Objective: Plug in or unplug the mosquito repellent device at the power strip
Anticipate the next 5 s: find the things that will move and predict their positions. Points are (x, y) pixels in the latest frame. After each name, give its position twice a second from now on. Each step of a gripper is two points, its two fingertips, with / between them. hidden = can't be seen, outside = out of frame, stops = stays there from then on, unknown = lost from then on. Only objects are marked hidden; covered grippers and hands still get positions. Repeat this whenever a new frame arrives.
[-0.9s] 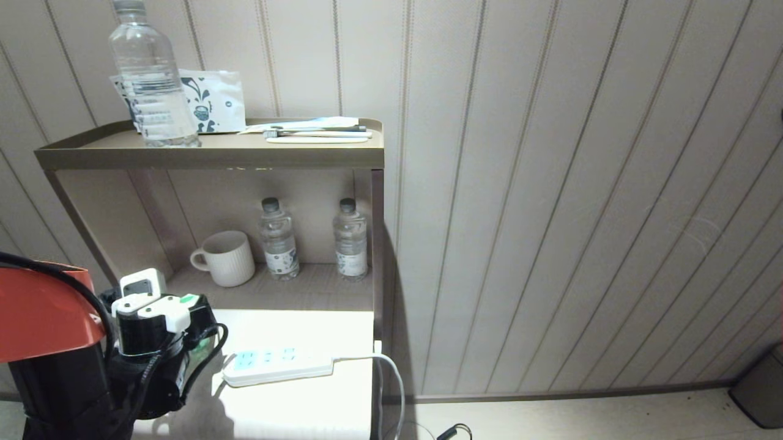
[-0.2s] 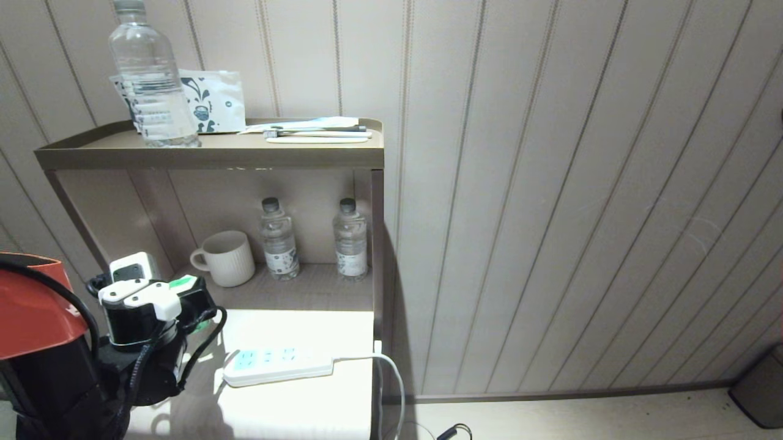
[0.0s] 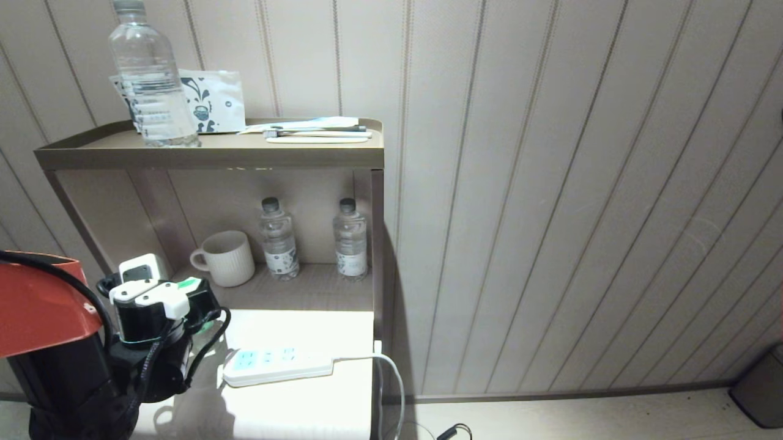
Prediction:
green mosquito repellent device: (182, 309) (176, 322) (174, 325) (166, 325) (160, 325) stops
robot's left gripper: (169, 295)/(201, 283) (162, 302)/(194, 290) (164, 305)/(195, 292) (160, 307)/(199, 291) (152, 310)/(205, 288) (143, 300)/(205, 277) (90, 282)/(172, 260) outside/(8, 287) outside outside outside

